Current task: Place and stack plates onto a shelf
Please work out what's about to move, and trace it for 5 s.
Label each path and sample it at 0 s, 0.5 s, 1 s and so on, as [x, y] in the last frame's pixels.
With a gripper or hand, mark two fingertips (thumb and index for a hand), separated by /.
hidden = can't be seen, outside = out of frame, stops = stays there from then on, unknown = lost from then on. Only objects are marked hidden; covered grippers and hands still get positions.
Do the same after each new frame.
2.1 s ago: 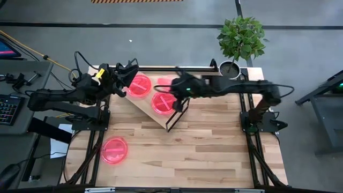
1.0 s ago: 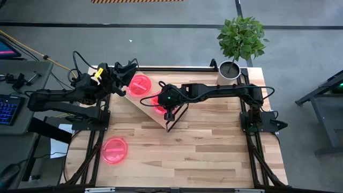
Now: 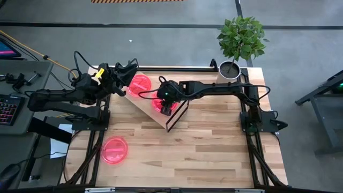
robot's left gripper: [137, 64]/[137, 67] [137, 65]/[138, 68] [142, 71]/[143, 74] [154, 101]/[155, 103] [153, 105]/[153, 105] [156, 106]/[156, 106] [154, 104]/[154, 104] [156, 100]/[156, 100] [144, 113]/[144, 114] [130, 137]/[128, 142] [128, 142]/[124, 147]
robot's right gripper: [160, 101]/[161, 97] [162, 101]/[163, 95] [174, 90]/[176, 83] [200, 93]/[202, 91] [207, 94]/[207, 94] stops

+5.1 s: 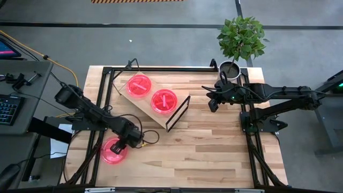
translucent pink plate: [114, 150] [116, 153] [124, 152] [138, 131] [146, 106] [142, 89] [139, 83] [140, 85] [140, 87] stops
robot's left gripper: [128, 142]/[124, 147] [126, 144]/[126, 144] [131, 140]/[131, 140] [132, 127]/[132, 127] [134, 108]/[134, 108] [134, 96]/[134, 96] [129, 91]/[129, 91] [127, 90]/[127, 90] [131, 94]/[131, 94] [131, 95]/[132, 95] [129, 94]/[133, 92]

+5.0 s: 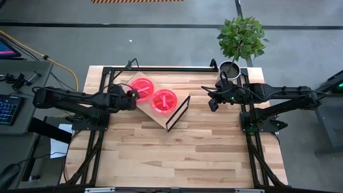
robot's left gripper: [129, 94]/[133, 92] [130, 91]/[135, 90] [138, 85]/[141, 86] [140, 81]/[142, 83] [141, 81]/[141, 84] [141, 84]/[141, 84] [141, 84]/[141, 84] [136, 84]/[136, 84] [141, 98]/[141, 98] [130, 99]/[130, 99] [129, 102]/[129, 102]

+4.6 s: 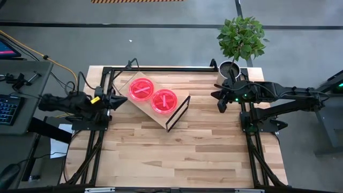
robot's left gripper: [128, 99]/[128, 99] [130, 102]/[130, 102] [134, 106]/[134, 106] stops
robot's right gripper: [211, 94]/[211, 94] [211, 94]/[211, 94] [211, 97]/[211, 97] [217, 97]/[217, 97] [221, 106]/[221, 106] [221, 112]/[221, 112] [216, 113]/[216, 113] stops

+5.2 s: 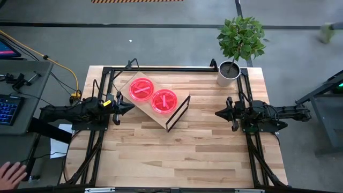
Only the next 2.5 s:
human hand: [0, 170]/[9, 163] [0, 175]/[12, 168] [0, 176]/[10, 170] stops

